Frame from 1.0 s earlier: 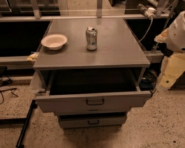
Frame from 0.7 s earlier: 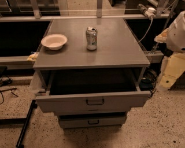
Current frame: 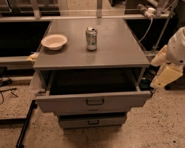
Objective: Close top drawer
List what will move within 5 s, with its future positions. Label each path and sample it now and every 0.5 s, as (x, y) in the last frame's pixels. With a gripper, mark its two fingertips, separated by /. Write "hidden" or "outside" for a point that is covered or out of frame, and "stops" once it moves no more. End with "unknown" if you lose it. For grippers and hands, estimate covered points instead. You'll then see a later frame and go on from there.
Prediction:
grey drawer with black handle: (93, 90) (93, 90) (93, 90) (93, 90) (93, 90) (93, 90) (93, 90) (93, 90) (93, 90) (93, 88) (93, 84)
robot gripper with yellow fingers: (151, 64)/(151, 86) (151, 73)/(152, 78) (146, 85)/(147, 88) (139, 96)/(140, 99) (134, 102)/(134, 105) (133, 103)/(133, 107) (129, 105)/(130, 108) (126, 104)/(126, 107) (122, 100)/(123, 103) (121, 97)/(121, 100) (120, 93)/(120, 96)

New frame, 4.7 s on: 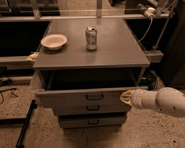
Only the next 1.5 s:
grey drawer with black handle: (93, 86) (93, 83) (92, 80) (92, 79)
robot gripper with yellow fingers: (120, 96)/(121, 98) (120, 92)/(120, 94) (121, 88)/(121, 91) (121, 87)/(121, 90)

